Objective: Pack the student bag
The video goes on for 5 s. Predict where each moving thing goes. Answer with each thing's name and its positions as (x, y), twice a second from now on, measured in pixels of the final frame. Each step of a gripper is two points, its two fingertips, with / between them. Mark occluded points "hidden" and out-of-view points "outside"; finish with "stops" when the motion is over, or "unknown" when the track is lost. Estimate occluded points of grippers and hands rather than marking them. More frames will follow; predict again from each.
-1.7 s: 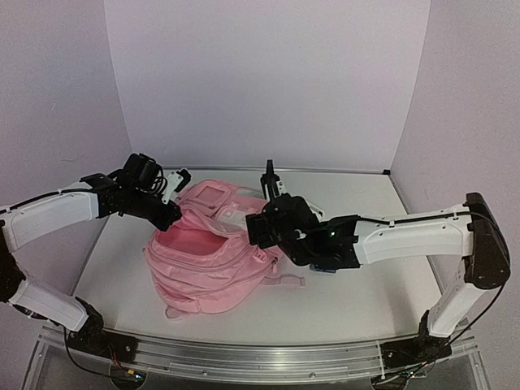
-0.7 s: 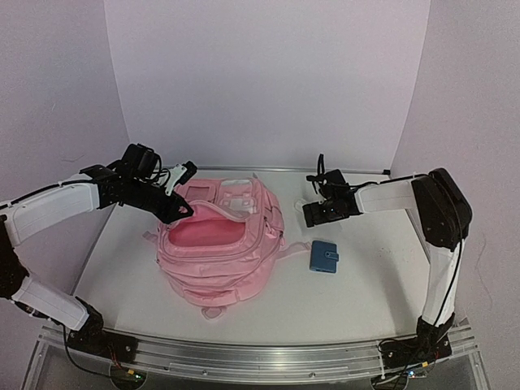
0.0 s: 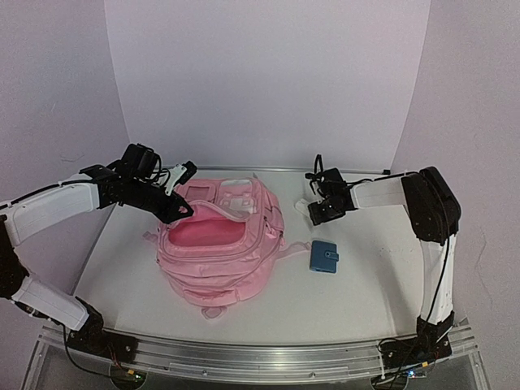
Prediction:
white pencil case: (309, 210) (305, 208) (293, 213) (270, 220) (240, 226) (223, 230) (214, 230) (214, 229) (216, 230) hidden hidden
left gripper: (193, 211)/(192, 214) (193, 211)/(192, 214) (194, 213)/(193, 216) (196, 214)/(194, 217) (197, 214)/(195, 218) (200, 216)/(199, 219) (203, 217)/(201, 220) (204, 218)/(203, 221) (207, 221)/(205, 224) (224, 232)/(222, 235) (215, 212)/(213, 215)
right gripper: (309, 208)/(313, 221) (308, 207)/(311, 219) (299, 212)/(299, 221) (279, 220)/(277, 227) (253, 228)/(250, 235) (231, 229)/(229, 237) (211, 226)/(212, 236) (201, 230)/(200, 238) (222, 230)/(228, 245) (248, 218)/(254, 233) (253, 224)/(261, 237)

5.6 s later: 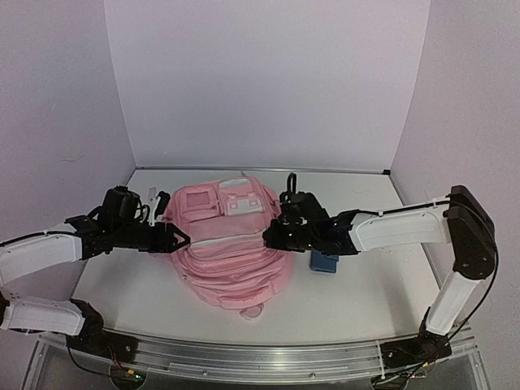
pink backpack: (229, 242) (232, 232) (233, 230) stops
left gripper: (190, 240)/(188, 243) (195, 246)/(193, 249) (201, 243)/(200, 246) (203, 244)/(202, 247) (204, 246)/(202, 250) (207, 248)/(205, 251) (204, 242)/(203, 245) (205, 243)/(203, 246) (206, 244)/(203, 247) (206, 245)/(204, 249) (219, 250)/(217, 253)
right gripper: (263, 234)/(265, 239) (268, 222)/(270, 226) (269, 218)/(270, 222) (268, 218)/(270, 221) (268, 217)/(270, 220) (268, 217)/(270, 220) (268, 216)/(270, 219) (268, 215)/(270, 218) (268, 213)/(270, 216) stops

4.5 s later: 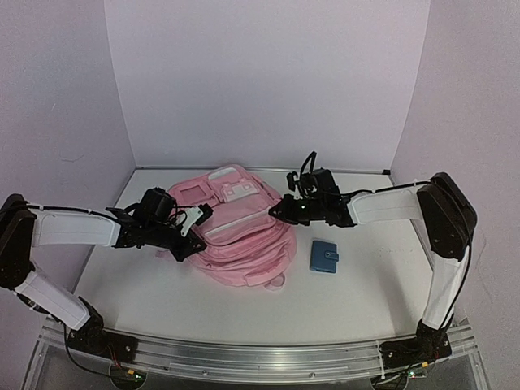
pink backpack: (235, 226) (236, 227) (236, 228) (236, 228) (234, 228) (234, 227) (235, 226) (228, 229) (224, 233) stops
left gripper: (206, 245)/(204, 249) (219, 250)/(217, 253) (232, 254)/(230, 257) (237, 251)/(234, 255) (224, 236)/(215, 244) (220, 234)/(212, 241) (220, 240)/(216, 244) (203, 240)/(201, 243) (195, 238)/(193, 242) (222, 239)/(219, 243) (250, 240)/(246, 244)
right gripper: (268, 211)/(270, 214) (271, 212)/(273, 215) (274, 212)/(276, 216) (267, 219)/(270, 223) (242, 243)/(248, 250) (235, 251)/(240, 259) (237, 252)/(240, 260) (259, 238)/(261, 245) (264, 233)/(265, 237) (266, 236)/(267, 240) (267, 239)/(269, 242)

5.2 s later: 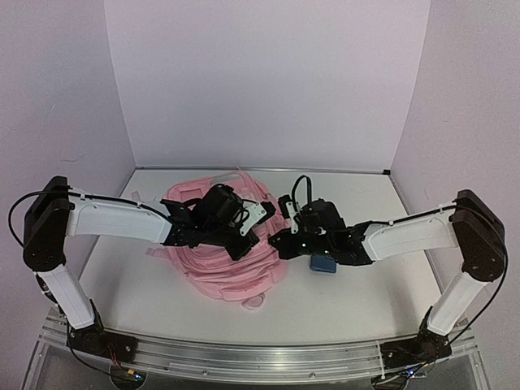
pink backpack: (225, 235) (223, 235) (221, 235) (220, 235) (220, 236) (221, 236) (221, 236) (221, 236) (222, 236) (217, 244) (201, 256)
left gripper: (259, 241)/(254, 245) (236, 228)/(230, 235) (212, 216)/(206, 225) (198, 209)/(191, 219) (197, 211)/(190, 219) (197, 212)/(190, 219) (193, 212)/(185, 220) (188, 213)/(179, 221) (183, 213)/(173, 222) (191, 202)/(182, 210) (202, 191)/(192, 198)
right gripper: (268, 240)/(270, 243) (266, 235)/(268, 238) (264, 230)/(266, 233) (263, 225)/(265, 228) (264, 220)/(265, 223) (264, 215)/(266, 219) (260, 209)/(261, 213) (254, 204)/(255, 208) (248, 199)/(250, 202) (238, 212)/(239, 216) (210, 245)/(212, 249)

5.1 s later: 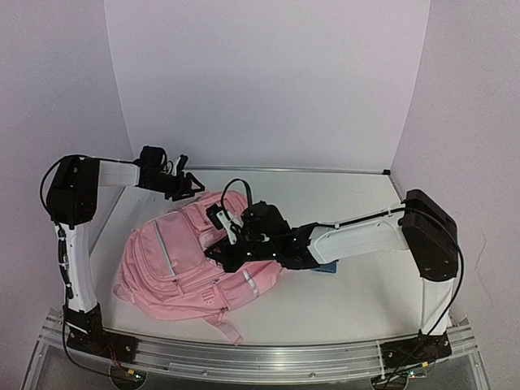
pink backpack: (198, 258) (198, 258) (198, 258) (208, 252) (217, 247) (214, 249) (212, 249) stops
left gripper: (205, 188)/(194, 195) (184, 196)/(167, 207) (170, 225)/(151, 240) (184, 219)/(166, 232) (215, 209)/(202, 219) (243, 226)/(237, 242) (250, 238)/(243, 260) (240, 235)/(233, 254) (220, 231)/(216, 244) (201, 231)/(198, 240) (189, 236)/(187, 242)
right gripper: (205, 252)/(206, 255) (219, 235)/(224, 245) (243, 224)/(248, 234) (262, 233)/(265, 238) (274, 239)/(276, 244) (270, 245)/(271, 252) (268, 246)/(268, 253) (266, 247)/(266, 253) (266, 246)/(265, 253) (266, 245)/(265, 253) (284, 236)/(283, 246)

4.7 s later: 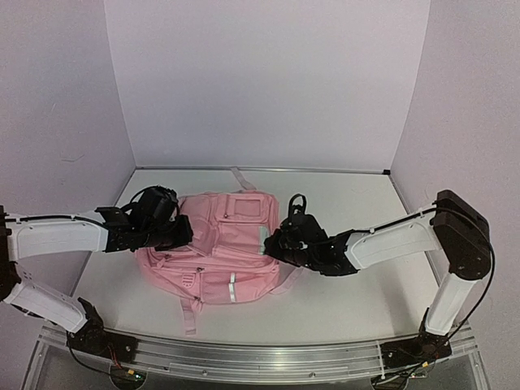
blue wallet: hidden (323, 257) (323, 257) (322, 256) (317, 247) (310, 228) (285, 226) (268, 236) (247, 237) (199, 231) (185, 231)
left gripper: (193, 235)/(190, 241) (187, 237)/(184, 243) (182, 241)/(179, 246) (178, 237)/(170, 244) (192, 219)/(183, 226) (223, 197)/(219, 202) (258, 215)/(255, 220) (264, 223)/(261, 227) (245, 223)/(243, 227) (197, 218)/(194, 221) (181, 219)/(179, 223)
right gripper: (265, 244)/(264, 252) (297, 232)/(296, 242) (327, 246)/(327, 255) (327, 247)/(326, 255) (324, 236)/(323, 242) (318, 214)/(319, 218) (293, 207)/(294, 211) (274, 210)/(276, 215) (268, 208)/(271, 215) (262, 220)/(270, 232) (220, 224)/(226, 243)

